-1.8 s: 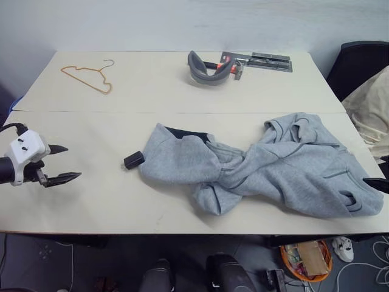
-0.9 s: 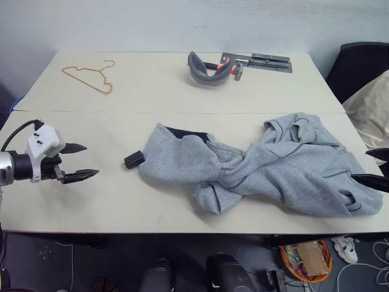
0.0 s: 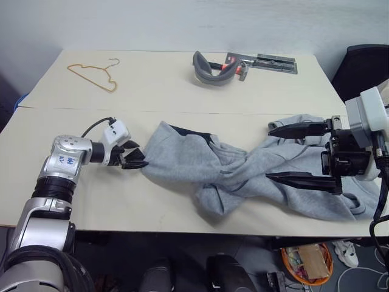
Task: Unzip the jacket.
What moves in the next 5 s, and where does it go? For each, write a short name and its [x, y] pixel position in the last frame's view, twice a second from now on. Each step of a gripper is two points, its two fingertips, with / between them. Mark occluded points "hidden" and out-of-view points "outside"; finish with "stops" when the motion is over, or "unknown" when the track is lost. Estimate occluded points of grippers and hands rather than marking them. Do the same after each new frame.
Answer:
black power adapter: [134, 158] [130, 159] [105, 153] [58, 166] [12, 179] [15, 177] [16, 176] [15, 176] [15, 176] [15, 176] hidden
gray hooded jacket: [267, 169] [267, 169] [267, 169] [267, 169] [267, 169] [267, 169] [267, 169] [267, 169] [267, 169] [267, 169] [254, 168]
left gripper: [149, 163]/[140, 145] [146, 162]/[142, 152] [123, 144]/[118, 137] [75, 159]/[71, 153] [26, 175]/[25, 169] [92, 157]/[87, 138] [164, 165]/[162, 138] [186, 174]/[187, 161] [183, 183]/[186, 170] [184, 184]/[186, 174] [157, 166]/[156, 163]
right gripper: [265, 175]/[268, 134] [263, 176]/[266, 136] [257, 176]/[260, 137] [247, 179]/[247, 139] [236, 181]/[235, 141] [265, 191]/[270, 156] [303, 193]/[316, 160] [326, 185]/[344, 153] [329, 183]/[347, 150] [326, 191]/[342, 157] [320, 200]/[334, 166]

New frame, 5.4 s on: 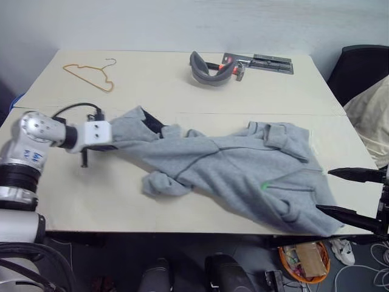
gray hooded jacket: [236, 167] [218, 170] [215, 172] [213, 172] [210, 171] [209, 171] [214, 179] [221, 190] [219, 191] stops
white and green clothing tag: [253, 172] [237, 175] [238, 176] [237, 176] [235, 176] [233, 177] [231, 177] [229, 176] [229, 176] [229, 176] [233, 174]
left gripper: [119, 148]/[118, 145] [108, 161]/[106, 157] [112, 163]/[107, 154] [120, 151]/[122, 140] [137, 159]/[145, 137] [144, 168]/[149, 145] [152, 172]/[158, 148] [160, 176]/[170, 153] [169, 169]/[176, 146] [177, 166]/[183, 144] [183, 168]/[188, 146]
right gripper: [315, 206]/[328, 172] [293, 198]/[304, 167] [277, 186]/[287, 158] [275, 182]/[281, 157] [269, 172]/[271, 152] [268, 172]/[266, 162] [271, 218]/[269, 212] [270, 283]/[269, 280] [256, 233]/[261, 208] [235, 198]/[245, 165] [221, 182]/[233, 155]

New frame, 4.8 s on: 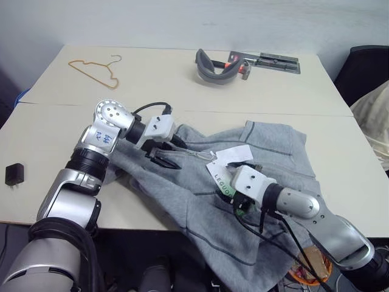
gray hooded jacket: [218, 192] [216, 192] [216, 192] [216, 192] [216, 192] [216, 192] [218, 191] [217, 191] [217, 191] [222, 191] [225, 188]
white and green clothing tag: [230, 176] [237, 172] [237, 172] [244, 157] [246, 153] [249, 153] [260, 156] [255, 149] [263, 148] [295, 141] hidden
left gripper: [182, 169]/[187, 147] [185, 166]/[190, 145] [186, 166]/[191, 145] [186, 169]/[191, 149] [189, 169]/[193, 149] [193, 167]/[194, 148] [197, 172]/[195, 150] [196, 172]/[194, 150] [196, 172]/[194, 150] [198, 173]/[196, 151] [194, 175]/[192, 152]
right gripper: [216, 191]/[227, 164] [228, 169]/[241, 141] [218, 175]/[230, 150] [230, 158]/[245, 135] [230, 151]/[240, 135] [229, 145]/[231, 141] [245, 151]/[247, 147] [237, 151]/[246, 136] [244, 146]/[248, 140] [269, 141]/[274, 135] outside

